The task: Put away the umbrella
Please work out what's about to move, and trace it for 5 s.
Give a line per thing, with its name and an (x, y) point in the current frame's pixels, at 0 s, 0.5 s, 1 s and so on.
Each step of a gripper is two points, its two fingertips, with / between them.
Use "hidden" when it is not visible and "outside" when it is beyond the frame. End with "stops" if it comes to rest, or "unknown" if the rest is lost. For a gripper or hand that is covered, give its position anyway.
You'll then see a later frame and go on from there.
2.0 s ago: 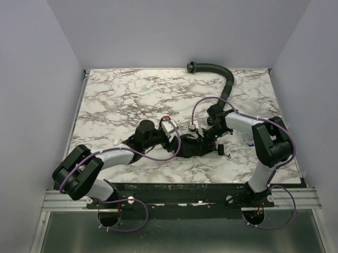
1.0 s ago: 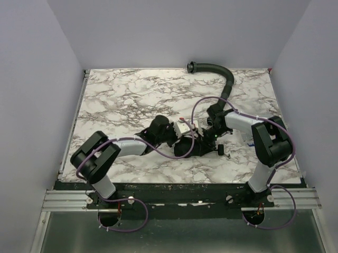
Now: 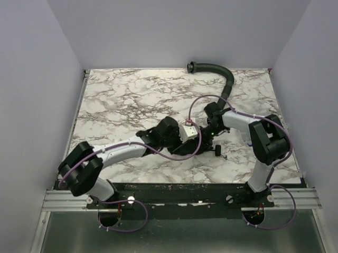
black folded umbrella: (192, 145) (190, 143) (188, 141) stops
robot's left gripper: (182, 145)/(182, 145) (186, 145)/(186, 145) (185, 147)/(185, 147) (188, 150)/(188, 150) (188, 152)/(188, 152) (189, 153)/(189, 153) (190, 153)/(191, 153) (191, 148)/(197, 157) (185, 154)/(190, 164) (174, 143)/(180, 154) (169, 137)/(177, 148)
robot's right gripper: (196, 153)/(196, 149) (193, 149)/(193, 146) (192, 147)/(193, 145) (191, 147)/(192, 146) (191, 147)/(192, 147) (191, 147)/(192, 147) (192, 147)/(193, 147) (192, 145)/(194, 145) (192, 145)/(194, 145) (193, 145)/(194, 145) (196, 149)/(197, 146)

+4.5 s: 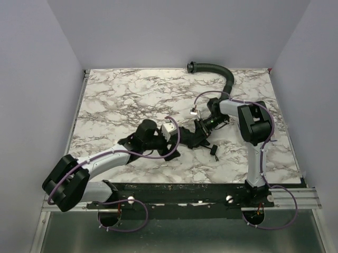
black folded umbrella: (187, 139) (189, 141) (190, 143) (190, 144) (190, 144) (190, 144) (190, 144) (190, 144) (189, 145) (188, 146) (186, 146)
robot's left gripper: (174, 143)/(180, 154) (169, 137)/(177, 148) (169, 135)/(177, 146) (179, 124)/(186, 140) (192, 136)/(190, 154) (195, 135)/(192, 153) (196, 138)/(194, 151) (195, 142)/(194, 150) (193, 143)/(193, 151) (191, 138)/(191, 156) (173, 119)/(183, 137)
robot's right gripper: (193, 145)/(194, 145) (196, 149)/(197, 146) (200, 148)/(203, 138) (204, 145)/(206, 132) (219, 142)/(226, 131) (219, 143)/(226, 133) (220, 145)/(227, 136) (225, 148)/(226, 147) (205, 151)/(206, 150) (210, 150)/(215, 141) (206, 133)/(212, 117)

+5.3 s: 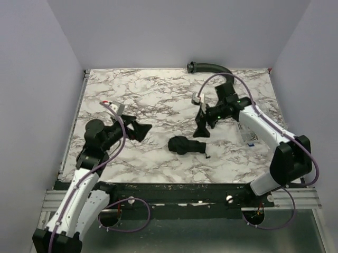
black folded umbrella: (186, 146) (186, 146) (185, 145) (184, 112) (178, 112) stops
robot's left gripper: (138, 117)/(152, 125) (128, 128)/(144, 136) (128, 128)/(144, 136) (127, 128)/(143, 135) (126, 127)/(142, 135) (129, 122)/(140, 126) (124, 118)/(137, 125) (120, 121)/(136, 127) stops
robot's right gripper: (193, 135)/(195, 120) (184, 146)/(186, 131) (186, 148)/(187, 143) (181, 115)/(186, 115) (180, 109)/(191, 113) (213, 100)/(228, 94) (229, 101)/(246, 99) (232, 104)/(248, 103) stops

